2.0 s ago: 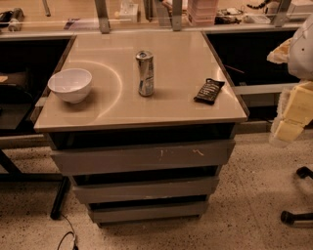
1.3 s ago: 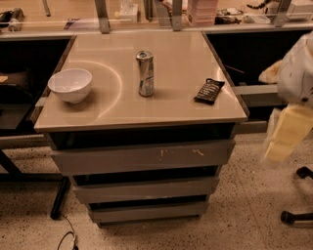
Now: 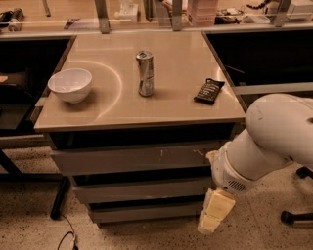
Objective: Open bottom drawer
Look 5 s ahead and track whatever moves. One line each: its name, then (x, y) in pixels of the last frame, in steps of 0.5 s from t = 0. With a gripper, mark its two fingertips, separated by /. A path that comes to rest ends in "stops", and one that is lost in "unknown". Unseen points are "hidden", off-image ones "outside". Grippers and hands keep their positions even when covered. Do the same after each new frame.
robot gripper with yellow fingers: (204, 231)/(207, 156) (190, 238)/(201, 170) (175, 244)/(191, 187) (170, 245)/(188, 193) (168, 245)/(185, 195) (165, 243)/(182, 199) (164, 242)/(179, 201) (164, 242)/(178, 203) (163, 243)/(178, 205) (166, 239)/(180, 204) (168, 237)/(181, 203)

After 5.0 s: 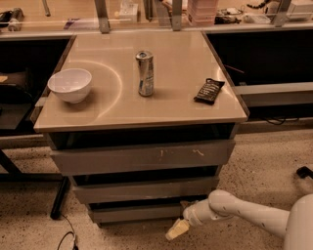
gray cabinet drawer: (148, 211) (148, 211) (148, 211) (148, 211) (148, 211) (148, 212) (148, 213) (149, 218) stops
robot gripper with yellow fingers: (168, 237)/(181, 203) (170, 234)/(183, 200) (172, 230)/(184, 197) (171, 229)/(183, 197) (169, 228)/(182, 198) (170, 224)/(180, 200) (173, 215)/(176, 205) (172, 216)/(175, 210) (172, 217)/(175, 211) (172, 225)/(174, 220) (172, 225)/(174, 220)

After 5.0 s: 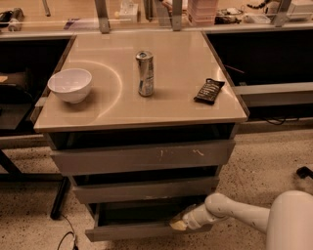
gray cabinet drawer: (149, 220) (149, 220) (149, 220) (149, 219) (149, 219) (149, 219) (149, 219) (149, 222) (150, 225) (150, 227) (150, 229)
robot gripper with yellow fingers: (172, 225)/(174, 220) (171, 226)/(173, 219) (168, 231)/(173, 218) (168, 237)/(176, 214) (167, 242)/(179, 209) (167, 245)/(180, 213) (167, 244)/(179, 214) (170, 239)/(175, 228) (172, 243)/(175, 234) (172, 246)/(176, 237) (173, 248)/(177, 240)

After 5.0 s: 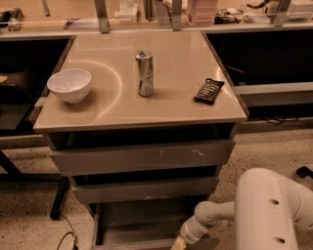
robot gripper with yellow fingers: (173, 248)/(177, 240) (173, 248)/(177, 239) (173, 248)/(177, 241) (174, 248)/(178, 242) (174, 248)/(178, 243) (174, 248)/(178, 243) (174, 248)/(178, 243) (172, 248)/(183, 235) (171, 248)/(186, 231) stops

